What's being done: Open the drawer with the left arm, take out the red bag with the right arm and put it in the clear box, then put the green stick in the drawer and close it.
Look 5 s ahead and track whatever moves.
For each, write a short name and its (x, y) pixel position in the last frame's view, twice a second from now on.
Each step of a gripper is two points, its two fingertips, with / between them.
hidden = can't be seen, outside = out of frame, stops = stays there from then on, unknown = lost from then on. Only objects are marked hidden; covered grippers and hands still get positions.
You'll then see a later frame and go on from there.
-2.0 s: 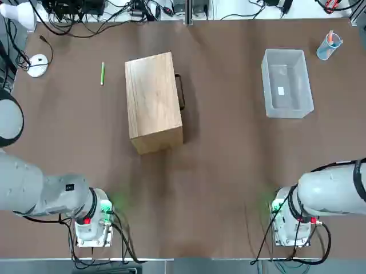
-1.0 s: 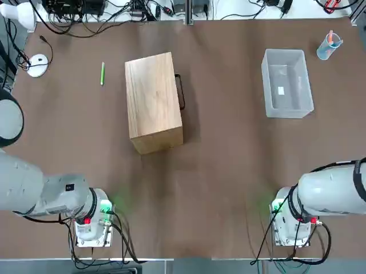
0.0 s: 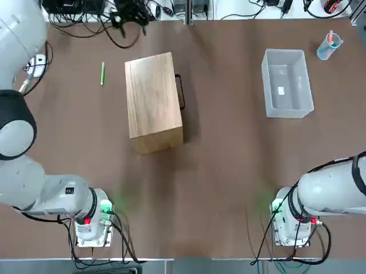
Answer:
wooden drawer with black handle: (160, 98) (160, 98) (160, 98) (160, 98) (160, 98) (160, 97) (162, 97) (167, 96) (173, 95) (179, 94) (186, 93)
small red bag: hidden hidden hidden hidden hidden hidden hidden hidden (178, 93) (184, 92) (190, 90)
left gripper: (124, 37)/(145, 35) (161, 61)/(181, 56) (182, 82)/(201, 77) (184, 88)/(201, 84) (182, 91)/(198, 88) (182, 92)/(196, 89) (184, 92)/(193, 91) (189, 94)/(194, 93) (195, 94)/(198, 93) (201, 92)/(204, 91) (207, 90)/(211, 89)
right gripper: (326, 11)/(305, 10) (301, 22)/(283, 19) (290, 23)/(273, 23) (290, 23)/(272, 23) (290, 23)/(272, 23) (290, 23)/(272, 23) (290, 23)/(272, 23) (287, 23)/(270, 21) (284, 22)/(267, 17) (278, 26)/(262, 14) (269, 32)/(255, 17)

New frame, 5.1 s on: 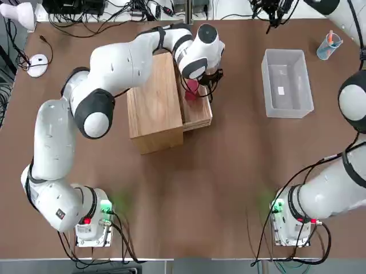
green stick: hidden hidden (103, 74) (103, 74) (103, 74) (103, 74) (103, 74) (103, 74) (103, 72) (103, 56) (113, 41)
left gripper: (208, 89)/(212, 88) (202, 78)/(215, 75) (165, 53)/(183, 51) (138, 54)/(155, 52) (111, 55)/(128, 53) (96, 59)/(110, 57) (98, 65)/(108, 64) (100, 72)/(106, 72) (100, 72)/(105, 72) (101, 56)/(105, 56) (110, 41)/(115, 40)
right gripper: (267, 33)/(253, 18) (250, 45)/(241, 27) (249, 47)/(240, 30) (225, 69)/(220, 50) (202, 91)/(200, 71) (188, 103)/(188, 83) (188, 100)/(189, 81) (189, 97)/(190, 79) (189, 98)/(190, 80) (188, 103)/(189, 83) (188, 102)/(189, 84)

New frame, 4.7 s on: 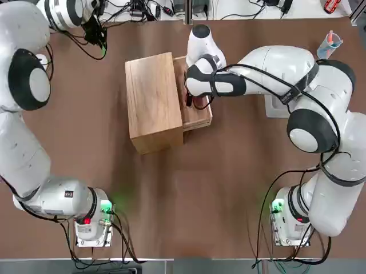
small red bag: (192, 90) (192, 90) (194, 64) (225, 50) (252, 45) (270, 55) (282, 66) (287, 75) (287, 81) (284, 82) (283, 82)
green stick: (104, 46) (119, 37) (142, 42) (166, 55) (186, 73) (196, 89) (199, 91) stops
left gripper: (101, 47)/(106, 46) (117, 37)/(121, 36) (140, 41)/(145, 39) (164, 55)/(169, 53) (184, 72)/(188, 71) (189, 85)/(198, 83) (175, 75)/(191, 73) (148, 53)/(167, 52) (95, 27)/(116, 26) (64, 20)/(86, 20) (58, 19)/(79, 19)
right gripper: (189, 105)/(189, 84) (187, 100)/(189, 84) (193, 74)/(193, 59) (228, 55)/(221, 44) (259, 47)/(246, 39) (278, 55)/(264, 50) (289, 66)/(275, 62) (294, 73)/(280, 70) (294, 80)/(280, 78) (293, 78)/(278, 75) (271, 65)/(259, 64)

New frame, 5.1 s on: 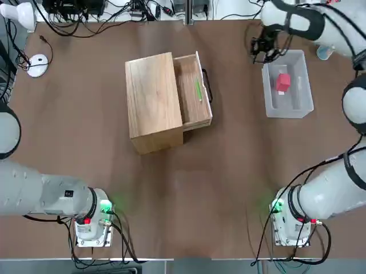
wooden drawer with black handle: (187, 92) (187, 92) (187, 92) (187, 92) (187, 92) (187, 92) (184, 94) (176, 95) (168, 96) (160, 98) (160, 98)
right gripper: (265, 62)/(254, 62) (225, 79)/(222, 71) (210, 90)/(207, 84) (214, 85)/(214, 82) (217, 85)/(216, 82) (214, 90)/(213, 87) (206, 90)/(206, 87) (205, 84)/(204, 81) (203, 78)/(202, 75) (201, 72)/(201, 69) (255, 40)/(251, 38)

